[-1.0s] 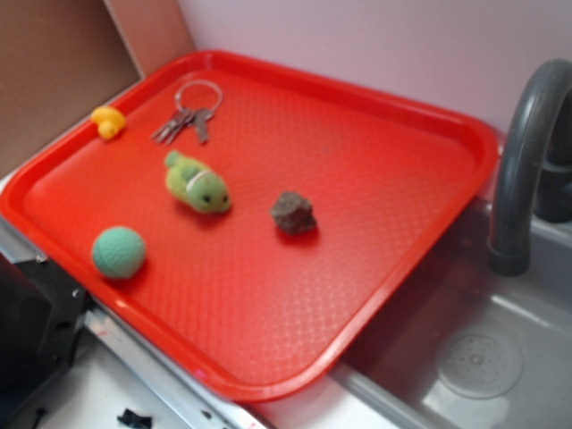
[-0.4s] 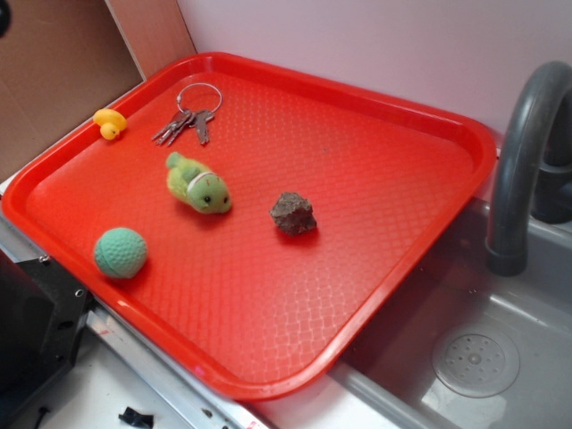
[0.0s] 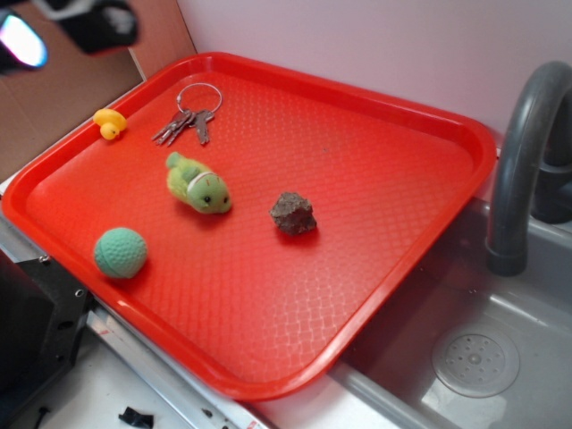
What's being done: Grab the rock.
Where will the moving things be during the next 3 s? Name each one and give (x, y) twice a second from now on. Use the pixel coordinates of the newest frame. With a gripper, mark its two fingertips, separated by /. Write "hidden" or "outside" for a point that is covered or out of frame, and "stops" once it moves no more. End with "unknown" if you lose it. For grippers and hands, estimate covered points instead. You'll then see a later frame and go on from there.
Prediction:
brown rock: (293, 214) (293, 214) (293, 214) (299, 213) (313, 217) (286, 187) (242, 124)
black robot gripper: (36, 64)/(91, 48) (153, 125)/(216, 85) (228, 175)/(290, 140) (273, 219)/(333, 194) (290, 236)/(345, 220) (265, 206)/(316, 193) (222, 141)/(268, 133)

